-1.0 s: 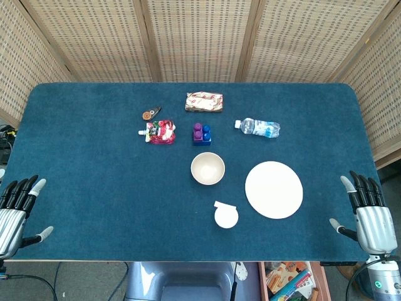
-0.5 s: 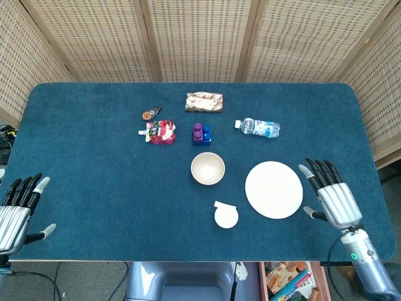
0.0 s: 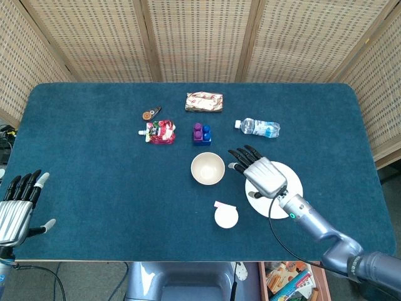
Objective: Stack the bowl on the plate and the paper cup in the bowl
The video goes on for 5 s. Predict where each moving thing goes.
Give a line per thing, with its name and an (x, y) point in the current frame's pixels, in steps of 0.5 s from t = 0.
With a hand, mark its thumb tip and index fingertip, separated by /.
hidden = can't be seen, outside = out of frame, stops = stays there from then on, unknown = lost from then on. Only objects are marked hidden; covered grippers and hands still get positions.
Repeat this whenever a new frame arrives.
beige bowl: (208, 169) (208, 169) (205, 170) (205, 166) (249, 166) (270, 173) (272, 178) (276, 182) (282, 184) stops
right robot hand: (250, 194)/(230, 166) (226, 194)/(209, 172) (216, 187)/(207, 173) (218, 179)/(212, 167) (263, 180)/(259, 169) (283, 189)/(280, 177) (284, 194)/(281, 183) (288, 196)/(285, 185) (292, 209)/(279, 185) (276, 230)/(254, 206) (251, 238)/(229, 221)

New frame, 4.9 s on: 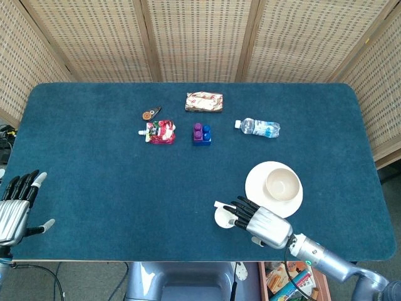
white paper cup: (226, 216) (226, 216) (226, 216) (229, 216) (254, 197) (273, 182) (278, 176) (280, 178) (281, 181) (285, 184) (285, 182)
right robot hand: (253, 239)/(230, 222) (242, 233)/(226, 216) (237, 230)/(226, 219) (239, 222)/(231, 214) (263, 199)/(255, 190) (283, 181)/(277, 171) (287, 176)/(282, 166) (288, 178)/(283, 169) (290, 182)/(285, 173) (297, 188)/(291, 180) (303, 200)/(297, 186)

